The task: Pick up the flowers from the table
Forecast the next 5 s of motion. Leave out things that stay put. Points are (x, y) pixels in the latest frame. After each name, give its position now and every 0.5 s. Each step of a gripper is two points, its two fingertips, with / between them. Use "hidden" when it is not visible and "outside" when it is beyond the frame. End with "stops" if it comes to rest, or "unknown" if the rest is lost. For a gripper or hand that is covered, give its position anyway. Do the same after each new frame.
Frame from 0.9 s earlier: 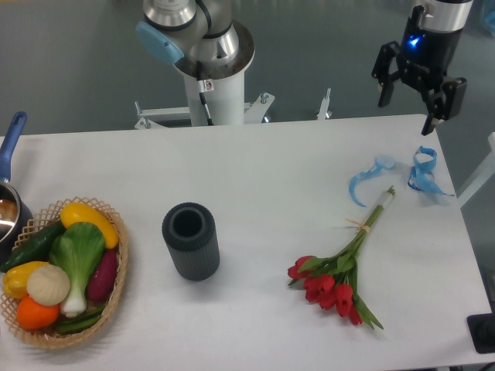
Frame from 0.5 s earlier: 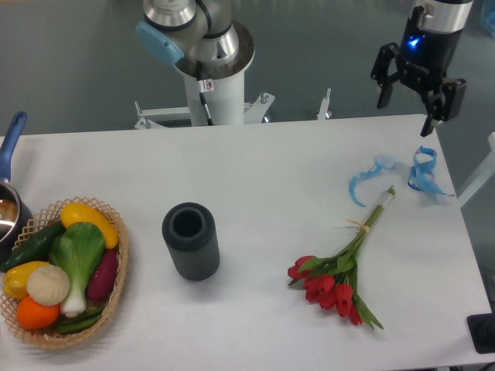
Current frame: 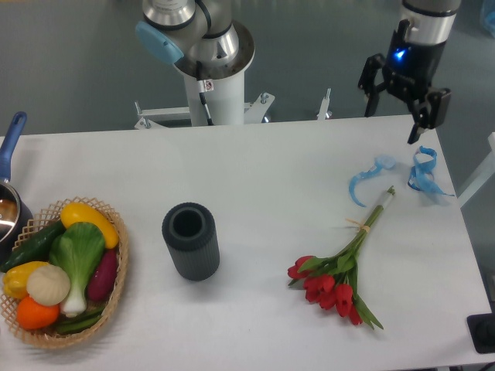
bouquet of red tulips: (343, 267) (343, 267) (343, 267) (343, 267) (343, 267) (343, 267) (343, 267) (345, 270) (357, 276) (345, 271) (321, 244)
gripper: (411, 140)/(371, 116) (368, 181)/(332, 154) (366, 229)/(329, 205) (375, 249)/(336, 227) (374, 258)/(337, 237) (370, 264)/(333, 243) (367, 271)/(330, 251) (357, 269)/(336, 257) (364, 270)/(351, 264) (363, 269)/(347, 262) (318, 236)/(298, 228)

